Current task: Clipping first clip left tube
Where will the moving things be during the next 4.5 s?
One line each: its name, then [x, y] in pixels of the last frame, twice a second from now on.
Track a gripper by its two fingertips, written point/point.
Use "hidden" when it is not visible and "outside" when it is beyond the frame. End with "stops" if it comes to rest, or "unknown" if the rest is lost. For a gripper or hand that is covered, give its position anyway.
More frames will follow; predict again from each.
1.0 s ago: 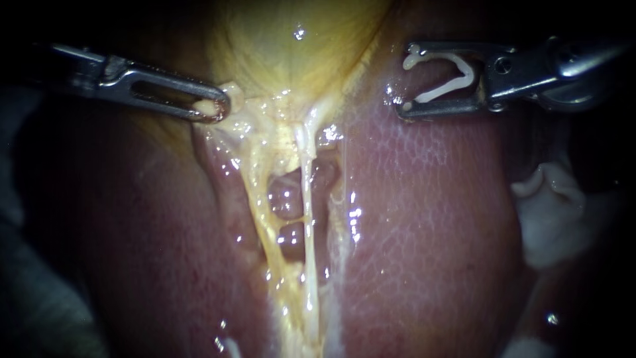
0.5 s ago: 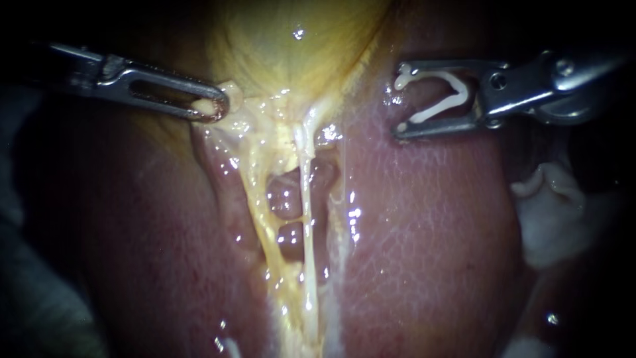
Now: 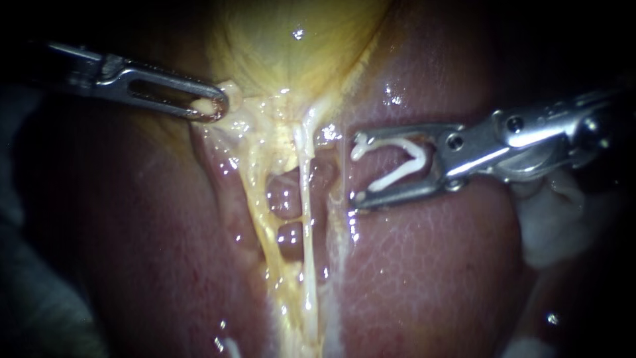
white plastic clip: [392, 162] [356, 189] [320, 216] [306, 229] [285, 240] [267, 262] [256, 285] [257, 284] [257, 278] [258, 273]
yellowish tissue tube: [264, 225] [264, 225] [264, 225] [263, 225] [263, 225] [259, 231] [254, 238] stops
right gripper: [355, 137]/[352, 203] [321, 167]/[318, 226] [288, 198]/[284, 250] [274, 212]/[271, 261] [256, 223]/[251, 271] [236, 244]/[233, 295] [222, 266]/[220, 319] [221, 271]/[220, 312] [221, 276]/[218, 293] [222, 272]/[221, 286]

